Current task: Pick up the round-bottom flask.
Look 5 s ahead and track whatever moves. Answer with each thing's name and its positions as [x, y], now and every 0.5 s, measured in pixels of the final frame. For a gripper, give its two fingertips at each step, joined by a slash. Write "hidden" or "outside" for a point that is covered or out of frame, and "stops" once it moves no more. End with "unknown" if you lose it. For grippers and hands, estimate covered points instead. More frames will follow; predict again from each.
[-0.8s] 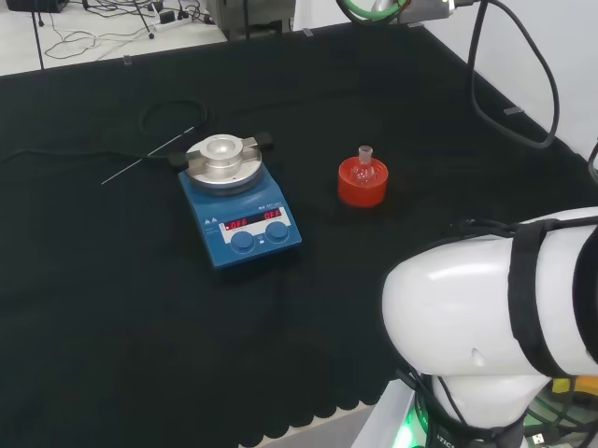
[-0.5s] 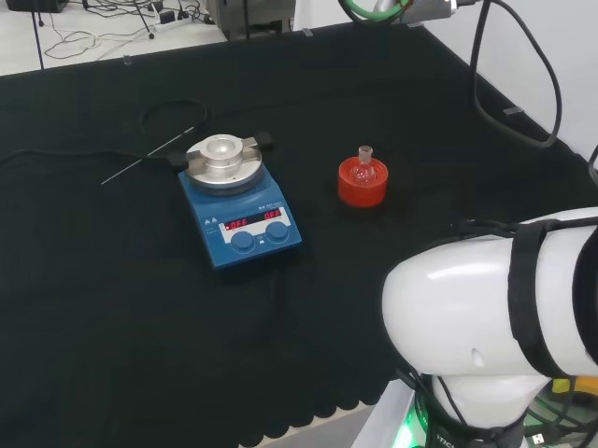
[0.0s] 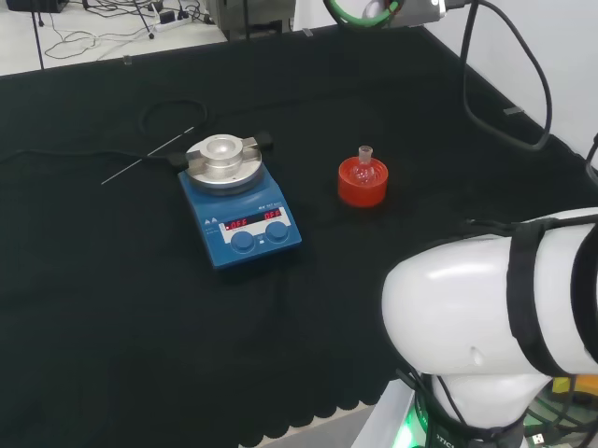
robot gripper: outside outside [364, 31]/[368, 20] [369, 59]/[373, 47] [371, 88]/[376, 74] [365, 118]/[370, 105] [358, 145]/[364, 132] [361, 167]/[367, 153] [363, 166]/[368, 152] [356, 169]/[363, 155] [354, 170]/[360, 156]

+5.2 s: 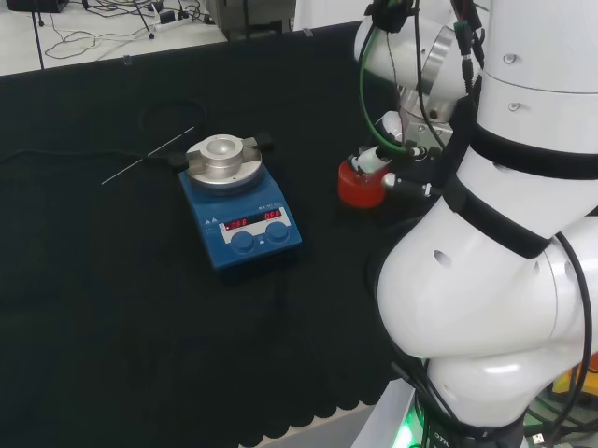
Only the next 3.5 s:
round-bottom glass flask: [364, 168] [364, 168] [364, 168] [364, 168] [364, 168] [368, 167] [372, 159] [369, 148]
robot gripper: [355, 169]/[362, 155] [358, 167]/[364, 154] [362, 165]/[367, 152] [356, 168]/[363, 154] [353, 169]/[361, 155] [362, 166]/[369, 152] [366, 157]/[373, 143] [363, 146]/[369, 132]

